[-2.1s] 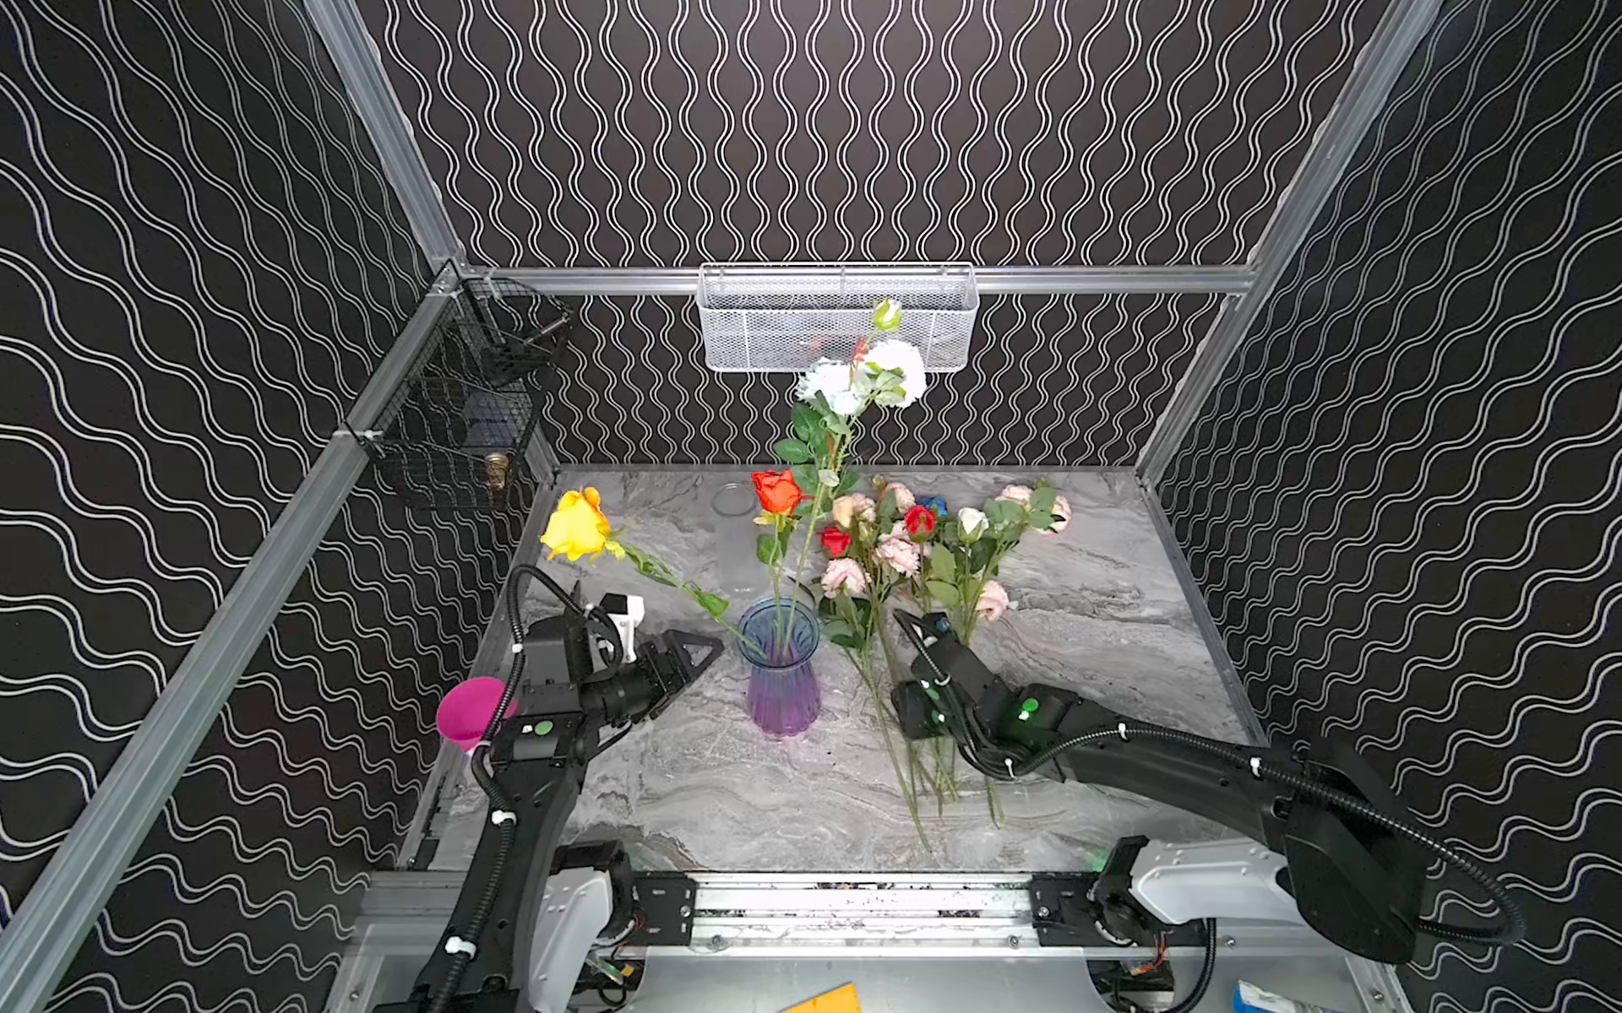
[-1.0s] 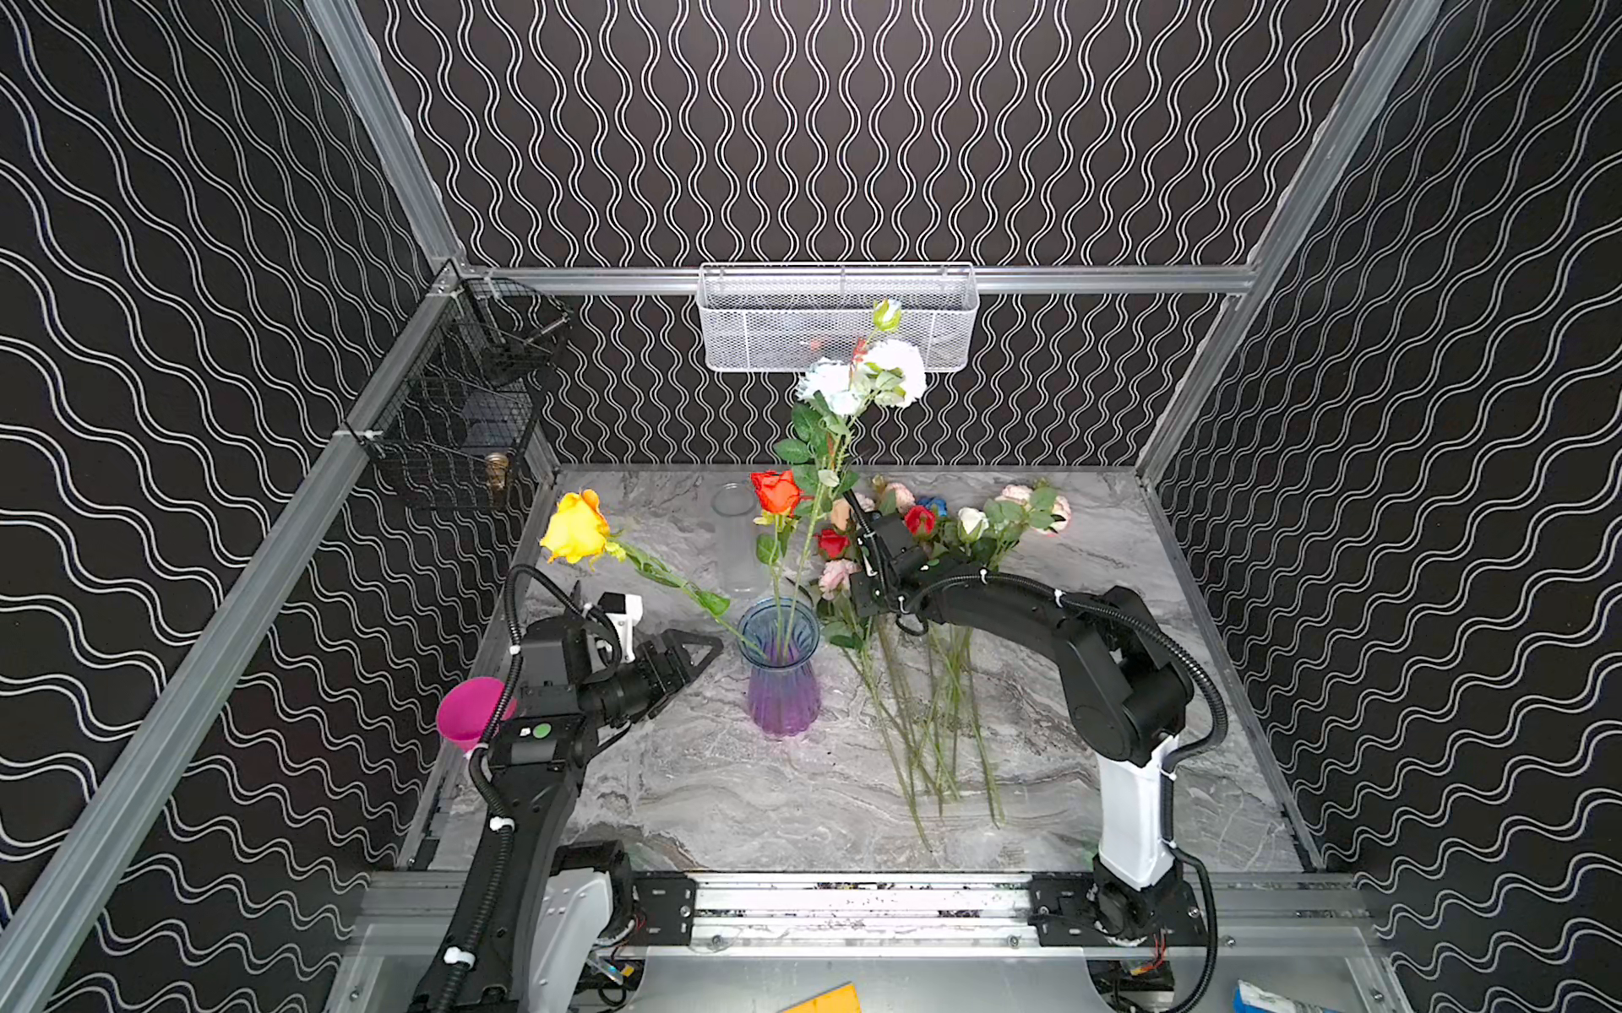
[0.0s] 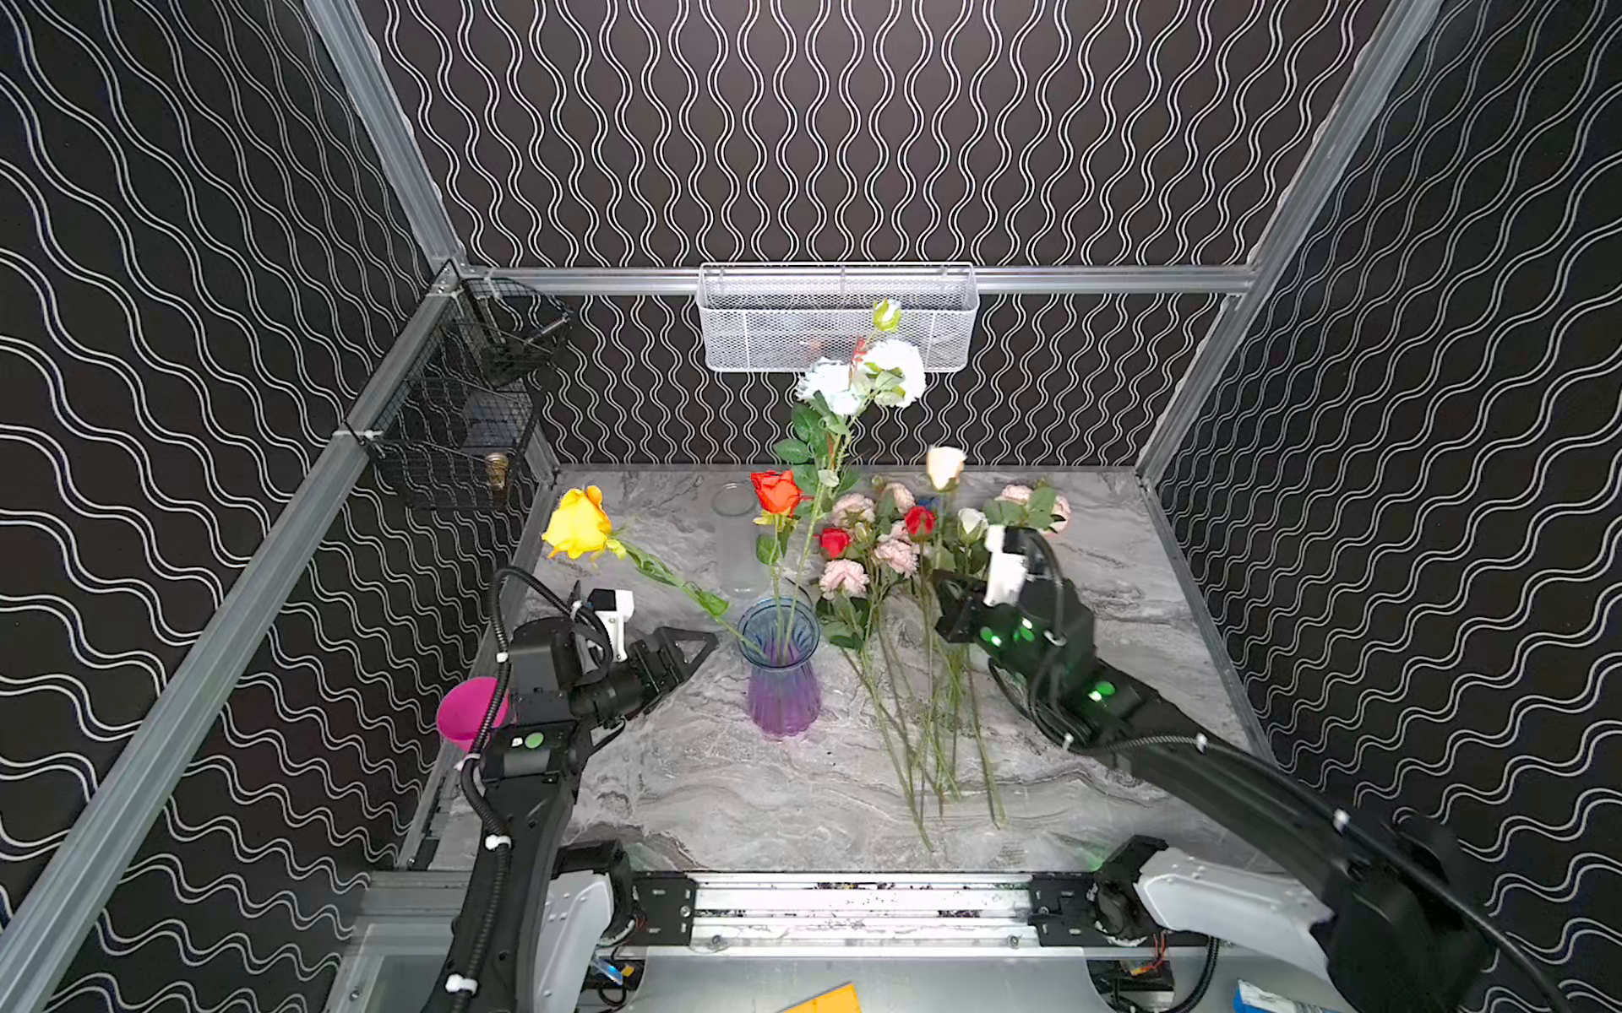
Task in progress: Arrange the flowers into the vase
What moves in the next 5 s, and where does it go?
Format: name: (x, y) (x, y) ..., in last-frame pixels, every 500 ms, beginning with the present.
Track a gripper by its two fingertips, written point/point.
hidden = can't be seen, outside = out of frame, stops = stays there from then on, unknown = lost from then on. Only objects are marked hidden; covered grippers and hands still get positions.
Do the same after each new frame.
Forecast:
white rose: (938, 562) (971, 503) (970, 427) (885, 399) (780, 483) (725, 512) stops
pale pink flower spray: (892, 588) (892, 588) (892, 588) (892, 588) (892, 588) (892, 588) (892, 588) (892, 588) (912, 552) (902, 567) (887, 572)
robot's left gripper: (688, 662)/(714, 639) (657, 647)/(696, 631) (641, 652)/(686, 634) (658, 653)/(697, 636) (661, 652)/(699, 635) (665, 656)/(701, 636) (686, 673)/(713, 641) stops
robot's right gripper: (936, 574)/(936, 574) (969, 533)/(969, 533) (953, 484)/(953, 484) (859, 412)/(860, 412) (782, 502)/(797, 492) (803, 525)/(825, 508) (922, 573)/(943, 573) (882, 647)/(892, 646) (899, 605)/(900, 605) (883, 614)/(884, 614) (862, 616)/(863, 616)

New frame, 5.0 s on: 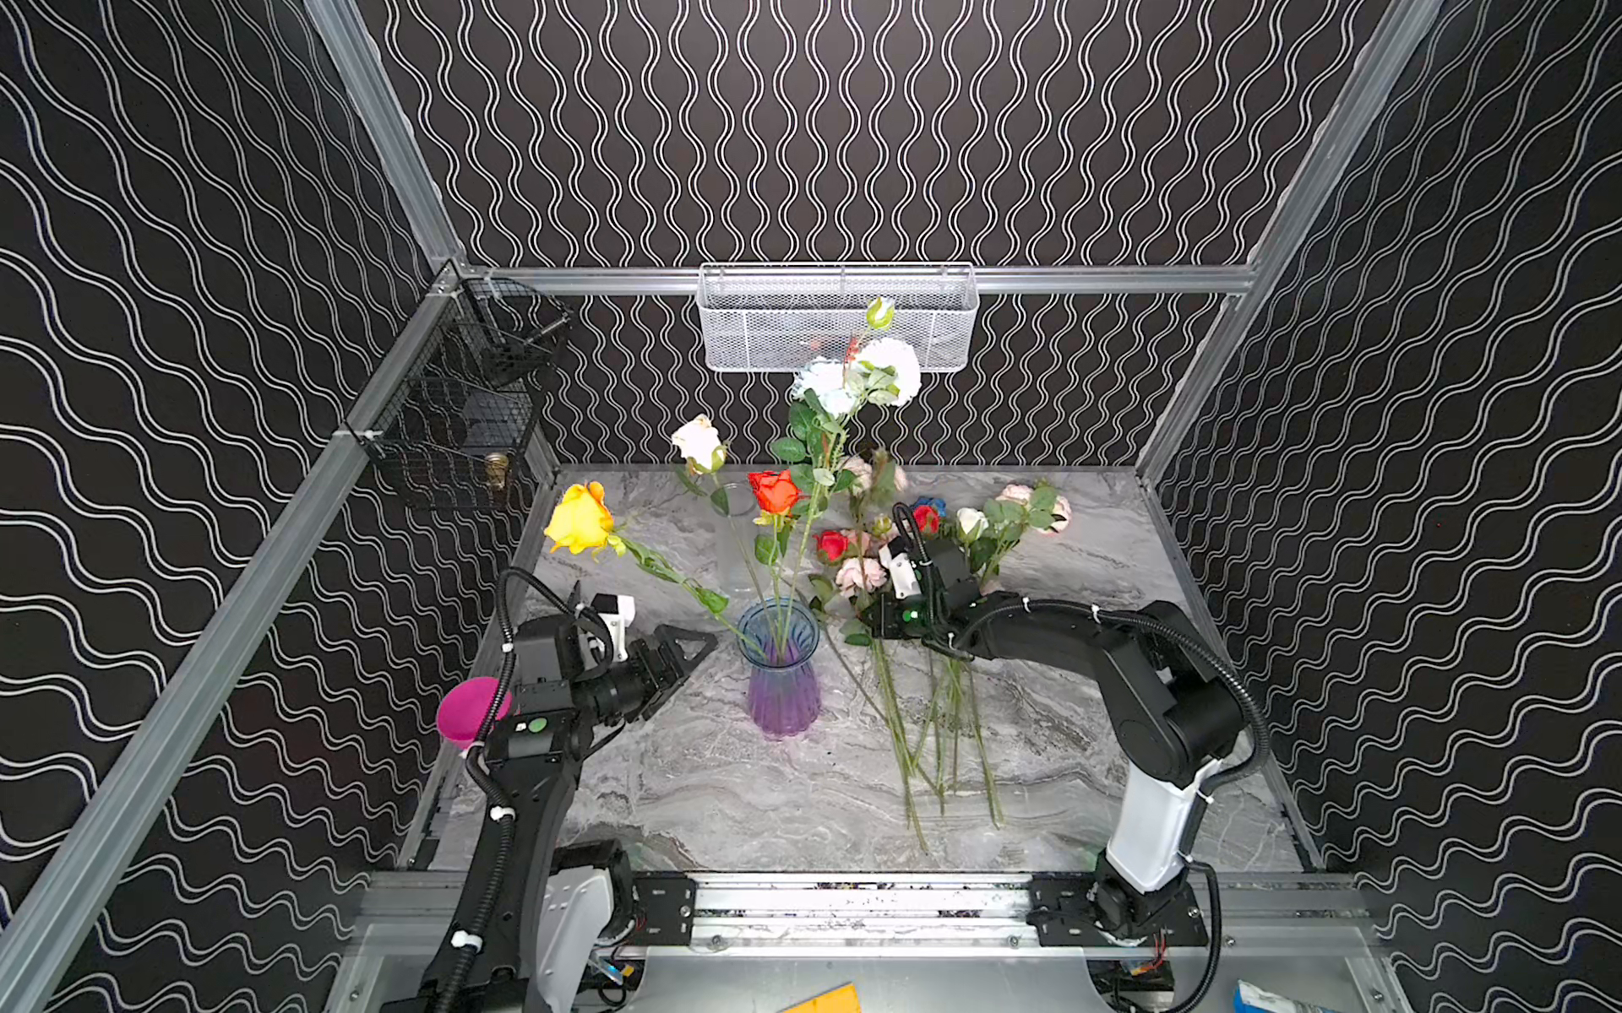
pale pink flower spray: (887, 572) (930, 523) (1038, 433) (1075, 280) (859, 316) (785, 465) stops
robot's right gripper: (862, 616)/(863, 616) (881, 610)/(882, 610) (962, 576)/(963, 575) (932, 479)/(933, 478) (780, 511)/(781, 510) (758, 585)/(780, 561) (766, 605)/(792, 577) (880, 528)/(910, 517) (868, 637)/(890, 634) (871, 659)/(881, 658) (883, 637)/(904, 636)

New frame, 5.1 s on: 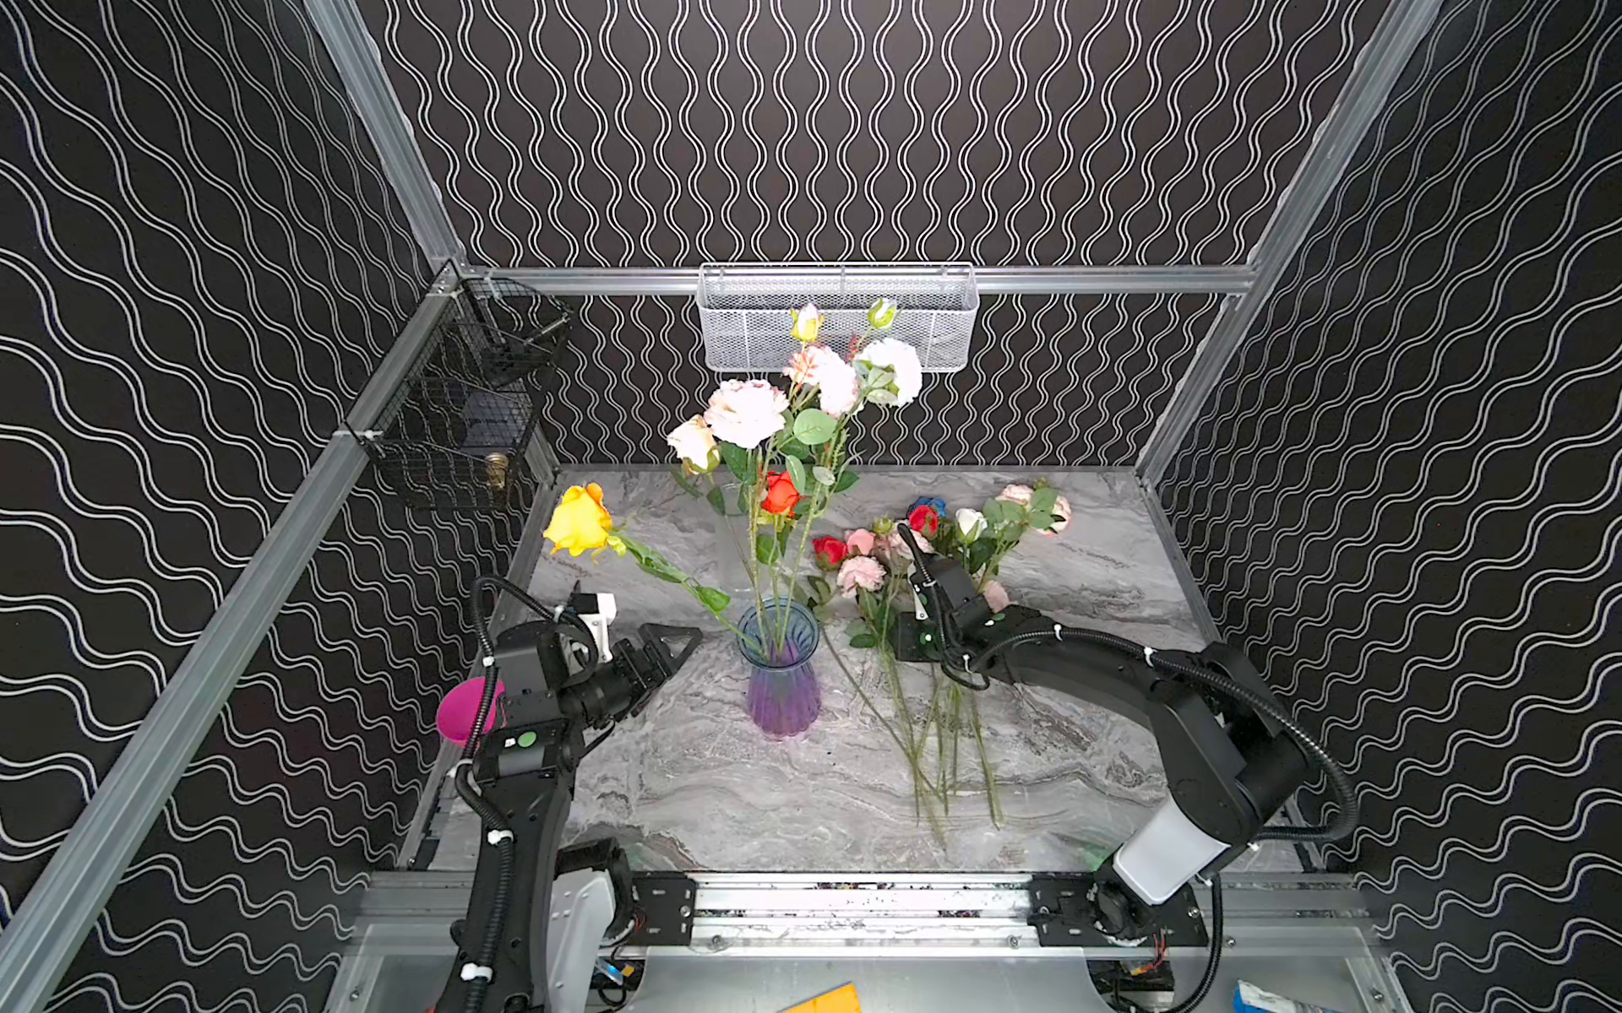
pale pink flower spray: (892, 638) (892, 638) (894, 624) (900, 588) (986, 512) (939, 419) (852, 481) (811, 533) (825, 526) (832, 514) (829, 509)
robot's right gripper: (889, 636)/(909, 635) (877, 658)/(888, 657) (878, 675)/(882, 674) (876, 637)/(878, 636) (926, 582)/(928, 581) (863, 472)/(865, 470) (779, 537)/(787, 530) (769, 583)/(800, 563) (800, 620)/(840, 594) (854, 642)/(896, 617) (936, 638)/(971, 637)

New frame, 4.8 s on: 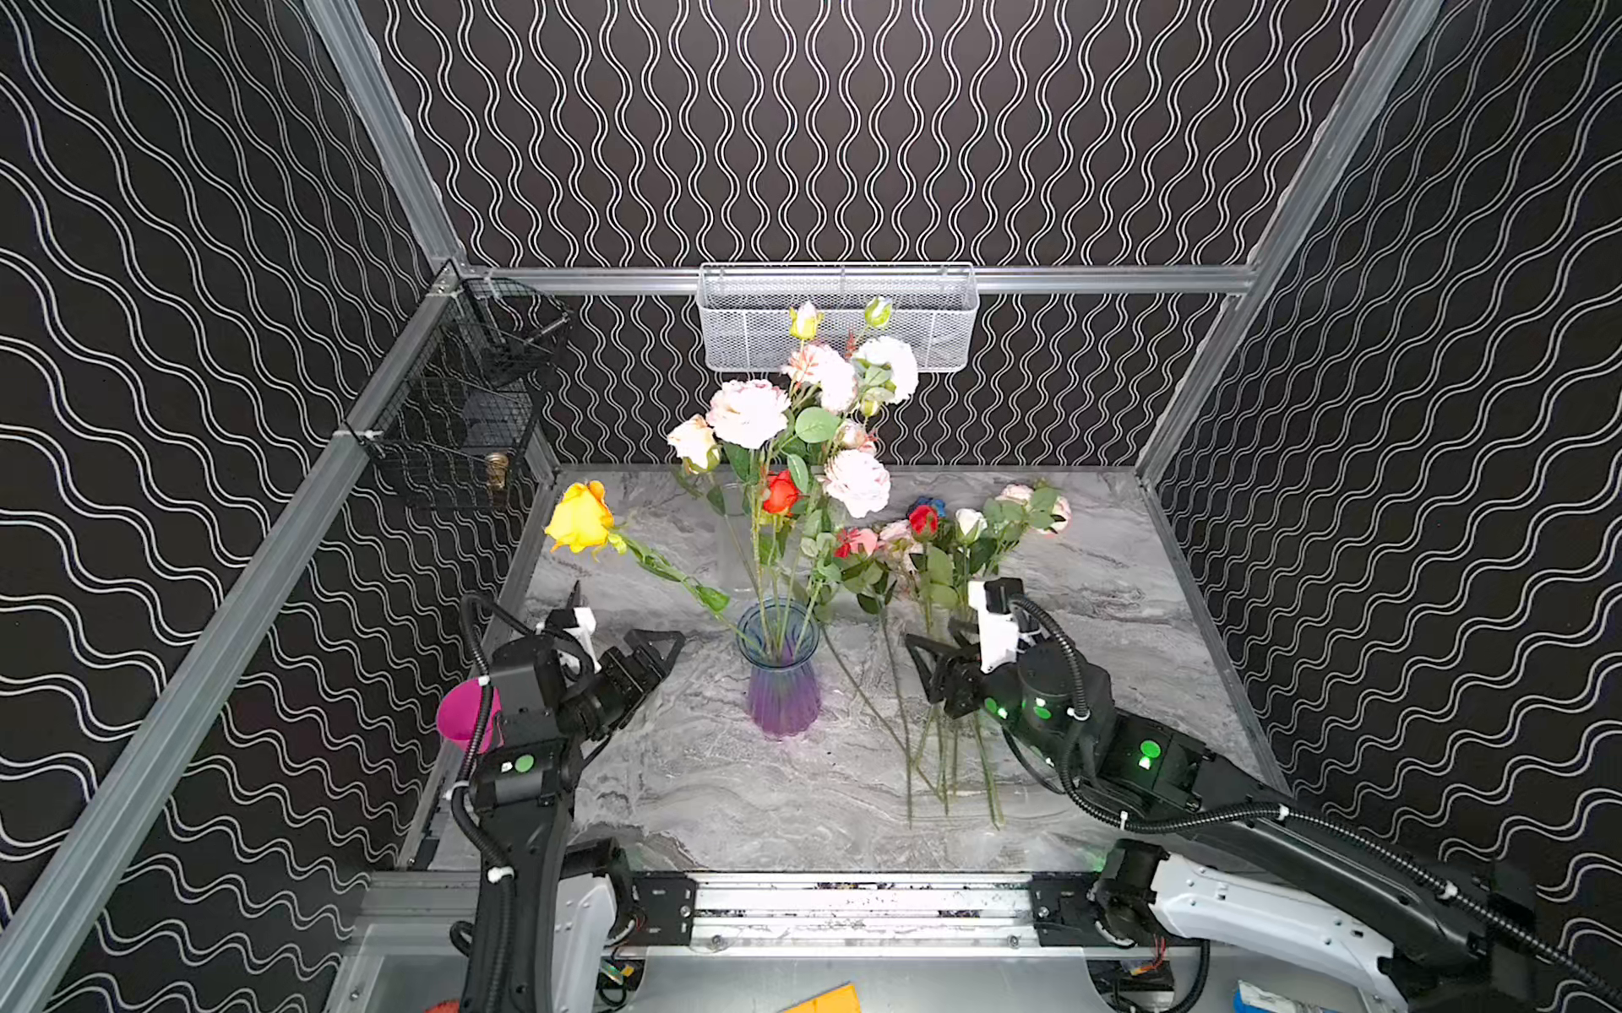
pink rose: (884, 633) (884, 633) (884, 633) (884, 633) (888, 627) (905, 597) (922, 566) (930, 524) (902, 437) (874, 349) (833, 451)
robot's left gripper: (653, 671)/(681, 636) (661, 683)/(685, 647) (672, 686)/(689, 647) (707, 682)/(728, 647) (707, 698)/(730, 663) (711, 702)/(735, 669) (703, 703)/(731, 671) (705, 692)/(730, 659) (680, 669)/(697, 635) stops
robot's right gripper: (910, 637)/(949, 624) (943, 666)/(968, 670) (936, 655)/(943, 655) (949, 629)/(956, 629) (880, 624)/(893, 623) (875, 649)/(879, 648) (882, 601)/(883, 601) (953, 595)/(954, 595) (977, 513)/(978, 513) (848, 445)/(850, 444) (796, 515)/(797, 513)

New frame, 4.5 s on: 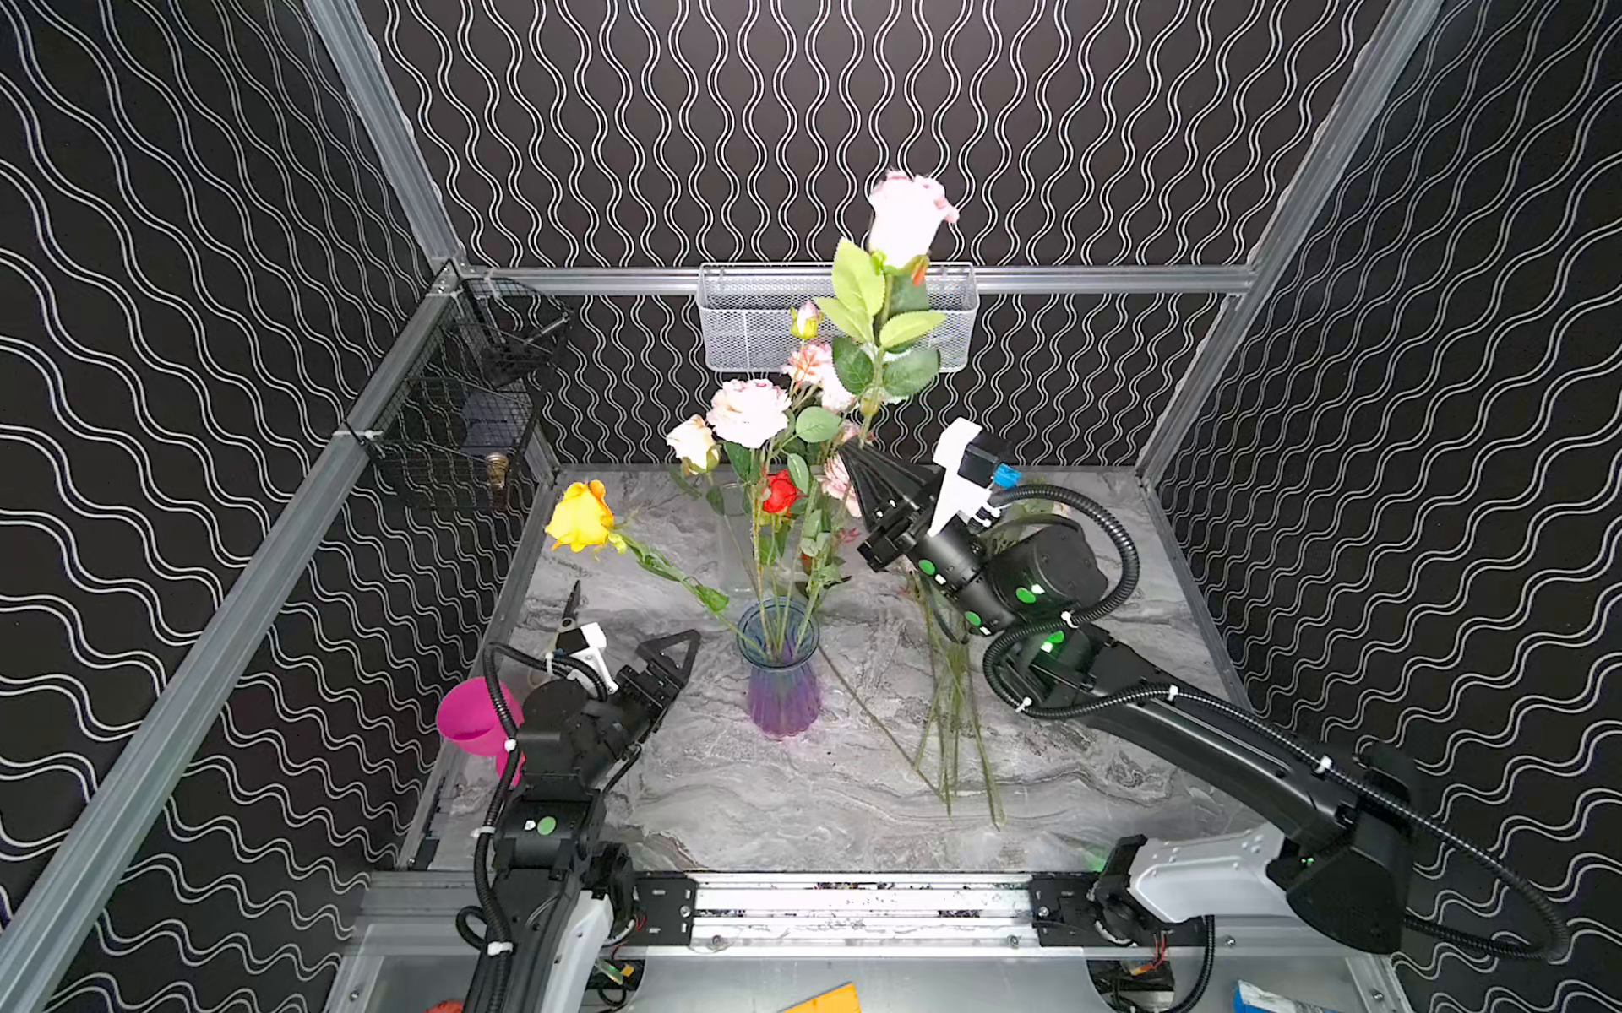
pale pink flower spray: (775, 466) (775, 466) (775, 466) (775, 466) (775, 466) (775, 466) (775, 466) (773, 466) (759, 467) (745, 468) (743, 469)
pink rose: (874, 349) (833, 451) (791, 552) (814, 539) (806, 544) (806, 544) (806, 544) (804, 544) (795, 543) stops
robot's left gripper: (677, 669)/(697, 635) (673, 678)/(698, 644) (674, 677)/(701, 643) (685, 676)/(708, 640) (679, 663)/(705, 627) (683, 698)/(715, 657) (681, 704)/(715, 666) stops
robot's right gripper: (848, 445)/(850, 444) (796, 515)/(797, 513) (761, 552)/(793, 528) (809, 539)/(857, 514) (927, 555)/(933, 553) (902, 632)/(920, 629) (846, 663)/(872, 652) (838, 671)/(863, 658) (819, 664)/(846, 647) (815, 688)/(839, 671) (844, 673)/(859, 666)

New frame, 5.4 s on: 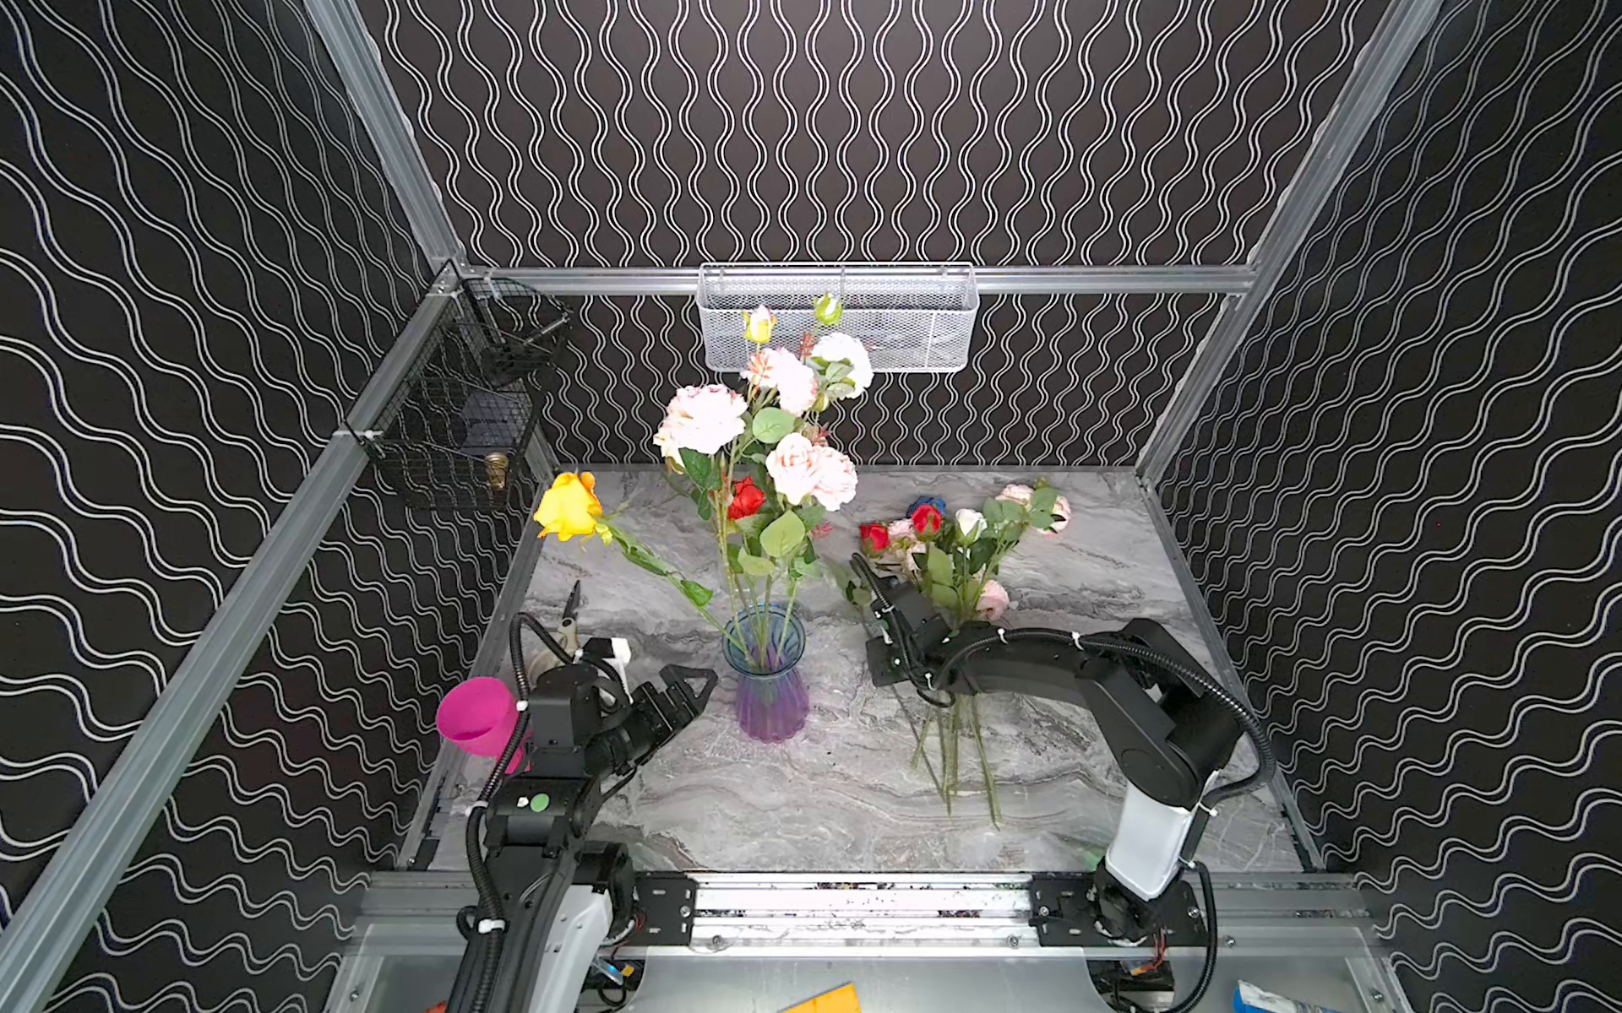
white rose: (710, 512) (710, 512) (710, 512) (710, 512) (710, 512) (702, 516) (715, 511) (757, 467) (796, 409) (798, 392) (785, 399)
pale pink flower spray: (743, 469) (743, 469) (743, 469) (743, 469) (743, 469) (735, 467) (750, 457) (802, 414) (850, 355) (851, 337) (840, 338)
pale pink flower spray: (803, 509) (803, 509) (803, 509) (800, 509) (796, 507) (791, 503) (803, 493) (837, 456) (864, 408) (868, 392) (864, 390)
pink rose: (783, 542) (783, 542) (783, 542) (779, 543) (761, 548) (753, 541) (767, 529) (803, 486) (830, 426) (830, 405) (824, 406)
purple glass vase: (768, 676) (768, 676) (768, 676) (768, 676) (768, 676) (770, 676) (783, 666) (802, 621) (812, 558) (819, 539) (821, 543)
yellow rose: (634, 555) (634, 555) (634, 555) (634, 555) (634, 555) (635, 562) (650, 556) (695, 491) (741, 412) (750, 395) (730, 411)
orange rose: (748, 550) (748, 550) (748, 550) (748, 550) (748, 550) (743, 551) (755, 542) (792, 499) (818, 440) (821, 421) (816, 424)
white flower spray: (806, 443) (806, 443) (806, 443) (806, 443) (804, 443) (793, 438) (803, 429) (852, 398) (894, 355) (896, 337) (882, 334)
robot's left gripper: (678, 710)/(714, 676) (674, 706)/(711, 672) (679, 713)/(715, 678) (677, 706)/(713, 672) (681, 694)/(714, 661) (691, 682)/(718, 653) (710, 676)/(737, 649) (695, 667)/(726, 642) (686, 664)/(721, 640) stops
robot's right gripper: (878, 655)/(887, 653) (891, 613)/(915, 612) (853, 592)/(879, 589) (796, 609)/(822, 605) (787, 627)/(807, 623) (792, 627)/(801, 625) (799, 622)/(804, 621) (841, 576)/(845, 576) (834, 499)/(838, 500) (854, 495)/(859, 495) (838, 494)/(842, 494)

